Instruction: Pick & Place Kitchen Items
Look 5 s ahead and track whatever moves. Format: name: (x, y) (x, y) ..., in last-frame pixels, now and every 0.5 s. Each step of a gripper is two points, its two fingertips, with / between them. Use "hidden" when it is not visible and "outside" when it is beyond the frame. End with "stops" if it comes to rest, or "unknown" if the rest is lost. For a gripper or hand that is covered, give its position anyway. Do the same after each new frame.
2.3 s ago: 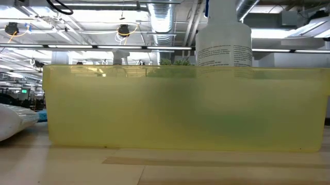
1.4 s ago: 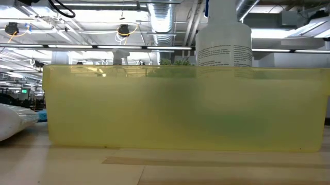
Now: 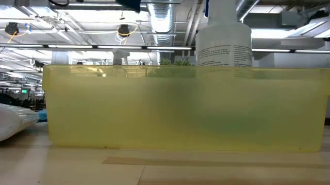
robot's left gripper: outside (127, 18)/(127, 18) (124, 54)/(125, 54) (119, 75)/(119, 75) (123, 89)/(123, 89) (121, 93)/(122, 92) (120, 94)/(121, 94) (119, 94)/(121, 93) (118, 95)/(122, 91) stops

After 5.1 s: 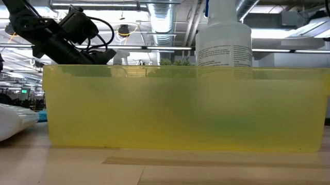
robot's left gripper: (117, 97)/(121, 93) (118, 96)/(118, 96) (123, 90)/(123, 90) (124, 94)/(124, 94) (126, 97)/(126, 96) (124, 99)/(128, 94) (124, 98)/(132, 89) (125, 94)/(133, 83) (121, 74)/(127, 63) (120, 57)/(120, 46) (91, 80)/(83, 68)

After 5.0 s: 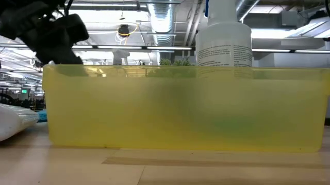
blue sponge: (46, 116) (46, 116) (46, 116) (46, 118) (45, 111) (45, 104) hidden hidden hidden hidden hidden
robot's left gripper: (91, 80)/(83, 68) (76, 100)/(70, 98) (70, 107)/(63, 107) (63, 118)/(60, 119) (61, 105)/(61, 105) (75, 83)/(75, 83) (85, 74)/(85, 74) (91, 67)/(91, 67) (94, 79)/(94, 79) (93, 80)/(93, 80) (93, 85)/(95, 88)

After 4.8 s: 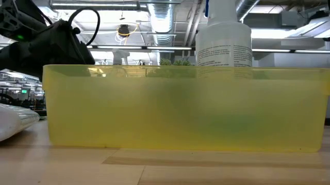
robot's left gripper: (93, 82)/(94, 83) (93, 88)/(96, 95) (91, 93)/(93, 102) (93, 74)/(96, 80) (89, 79)/(89, 83) (88, 85)/(90, 90) (96, 86)/(97, 90) (110, 77)/(114, 78) (116, 83)/(120, 84) (113, 82)/(117, 85) (111, 79)/(118, 87)

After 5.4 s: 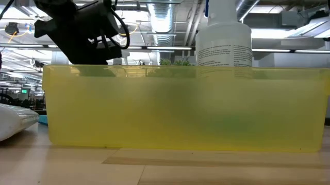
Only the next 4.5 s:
blue sponge: hidden hidden hidden hidden (117, 48) (121, 54) (124, 71) hidden hidden hidden
robot's left gripper: (110, 87)/(116, 96) (111, 91)/(114, 95) (109, 92)/(109, 93) (107, 60)/(107, 60) (114, 29)/(114, 30) (115, 38)/(115, 38) (116, 51)/(116, 51) (121, 68)/(120, 68) (127, 82)/(127, 82) (126, 85)/(126, 85)

